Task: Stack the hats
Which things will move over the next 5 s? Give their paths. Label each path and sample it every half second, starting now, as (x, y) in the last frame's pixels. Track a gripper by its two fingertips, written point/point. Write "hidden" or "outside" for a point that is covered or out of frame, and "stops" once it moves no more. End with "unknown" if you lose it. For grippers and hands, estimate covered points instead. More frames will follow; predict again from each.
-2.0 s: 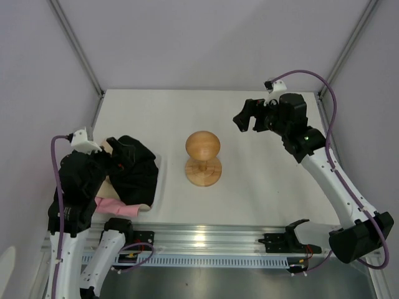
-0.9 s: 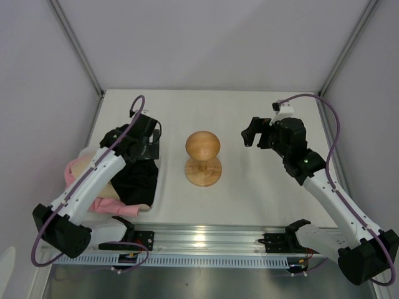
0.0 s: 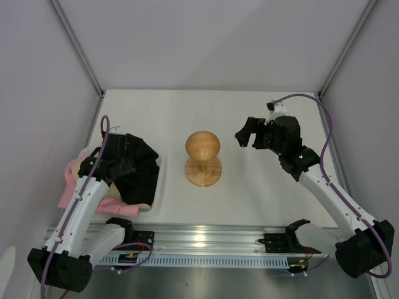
black bucket hat: (132, 169) (131, 166) (157, 139) (187, 150) (211, 154) (206, 152) (201, 157) (198, 163) (198, 163) (213, 159) (219, 160)
robot's left gripper: (121, 170)/(131, 167) (121, 158)/(121, 158) (135, 134)/(135, 134) (174, 124)/(174, 124) (205, 126)/(205, 126) (208, 128)/(208, 128) (193, 127)/(215, 135) (153, 131)/(172, 129) (172, 145)/(185, 143) (197, 144)/(207, 145) (202, 148)/(213, 149)
robot's right gripper: (236, 134)/(256, 134) (236, 130)/(256, 131) (231, 130)/(249, 129) (240, 122)/(259, 119) (246, 125)/(263, 126) (241, 139)/(254, 147) (238, 145)/(253, 150) (238, 136)/(251, 142) (227, 139)/(239, 145) (221, 132)/(233, 139) (240, 137)/(256, 146)

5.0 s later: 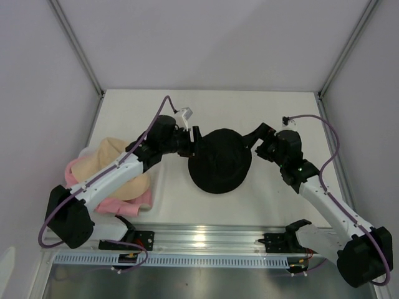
beige bucket hat: (113, 172) (113, 172) (113, 172) (113, 172) (113, 172) (117, 161) (168, 131) (215, 138) (219, 157) (224, 159) (225, 157)
robot's left gripper: (200, 150)/(212, 150) (173, 153)/(189, 148) (181, 153)/(195, 149) (132, 126)/(156, 119) (94, 155)/(115, 146) (105, 149)/(105, 149) (136, 112)/(136, 112) (196, 109)/(196, 109) (210, 134)/(210, 134) (208, 139)/(213, 139) (178, 128)/(196, 126)
robot's right gripper: (242, 138)/(258, 146) (258, 132)/(272, 141) (239, 148)/(254, 156) (270, 125)/(286, 134) (268, 128)/(285, 136) (266, 127)/(283, 135) (265, 113)/(280, 119) (266, 117)/(280, 121) (259, 136)/(270, 144) (255, 151)/(265, 161) (253, 148)/(264, 156)

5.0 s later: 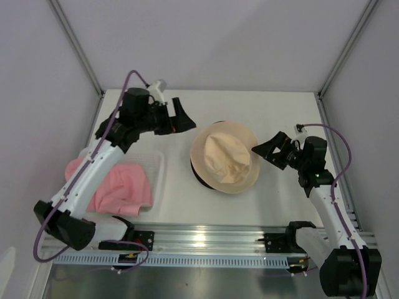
black bucket hat: (221, 156) (221, 156) (221, 156) (222, 156) (219, 158) (219, 160) (219, 163) (219, 167) hidden hidden hidden
beige bucket hat: (225, 157) (225, 157) (224, 157) (227, 155) (226, 156) (225, 157) (222, 159) (220, 166) (220, 169) (218, 171) (219, 175)
robot's left gripper: (178, 128)/(196, 125) (181, 144)/(194, 141) (189, 145)/(200, 142) (196, 146)/(206, 144) (194, 139)/(205, 139) (204, 138)/(207, 138) (194, 141)/(194, 141) (193, 154)/(193, 154) (192, 158)/(192, 158) (191, 155)/(191, 155) (171, 148)/(188, 146)
robot's right gripper: (253, 148)/(264, 156) (254, 131)/(264, 134) (248, 137)/(253, 138) (248, 139)/(248, 139) (242, 140)/(242, 140) (240, 140)/(240, 140) (240, 136)/(240, 136) (238, 144)/(238, 144) (239, 146)/(239, 146) (240, 154)/(240, 154) (241, 140)/(256, 144)

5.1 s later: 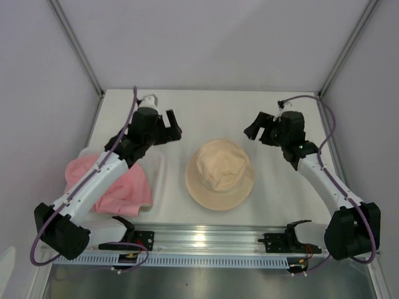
pink bucket hat with red emblem: (103, 183) (105, 182) (108, 182) (113, 173) (135, 123) (193, 119) (218, 137) (219, 153) (220, 166) stops
robot's left gripper: (158, 135)/(179, 130) (67, 163)/(88, 145) (74, 182)/(90, 167) (84, 159)/(84, 159) (107, 106)/(107, 106) (186, 102)/(186, 102) (211, 138)/(211, 138) (209, 148)/(210, 148) (180, 145)/(198, 143) (172, 160)/(185, 152) (176, 160)/(187, 152)
robot's right gripper: (246, 131)/(262, 135) (263, 120)/(279, 125) (257, 123)/(273, 129) (258, 115)/(274, 120) (252, 107)/(265, 111) (257, 108)/(269, 111) (267, 120)/(280, 128) (261, 139)/(274, 148) (259, 143)/(272, 152) (255, 144)/(265, 155) (247, 152)/(253, 162)

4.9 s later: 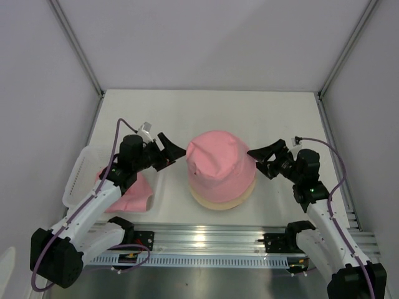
robot's left gripper: (175, 160)/(186, 152) (177, 159)/(188, 151) (180, 152)/(187, 145) (183, 158)/(192, 152) (190, 156)/(196, 151) (193, 157)/(193, 157) (186, 164)/(186, 164) (184, 158)/(184, 158) (181, 149)/(189, 149) (157, 152)/(173, 148) (103, 180)/(121, 166)
robot's right gripper: (249, 151)/(254, 162) (248, 158)/(248, 158) (246, 159)/(246, 159) (246, 158)/(246, 158) (245, 160)/(245, 160) (244, 161)/(244, 161) (244, 167)/(244, 167) (249, 167)/(249, 167) (248, 162)/(261, 165) (248, 156)/(260, 164) (239, 125)/(254, 128)

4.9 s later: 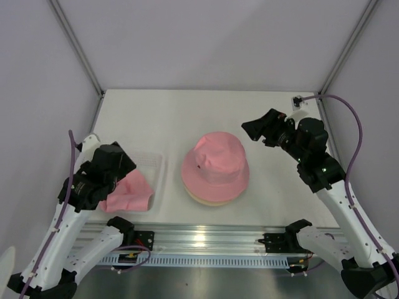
plain pink bucket hat: (123, 188) (123, 188) (127, 184) (109, 164) (156, 135) (204, 139) (221, 150) (220, 151) (217, 135) (224, 109) (203, 102)
robot's left gripper: (110, 173)/(128, 160) (88, 187)/(102, 170) (105, 185)/(105, 185) (100, 149)/(100, 149) (140, 117)/(140, 117) (196, 111)/(196, 111) (215, 126)/(215, 126) (214, 124)/(214, 124) (184, 116)/(203, 118) (148, 131)/(164, 121) (156, 136)/(167, 125)
robot's right gripper: (243, 125)/(258, 128) (231, 135)/(246, 138) (231, 131)/(246, 133) (230, 125)/(246, 127) (230, 122)/(245, 124) (257, 125)/(271, 130) (254, 137)/(262, 137) (242, 143)/(245, 142) (245, 128)/(245, 128) (248, 101)/(248, 101) (215, 91)/(215, 91)

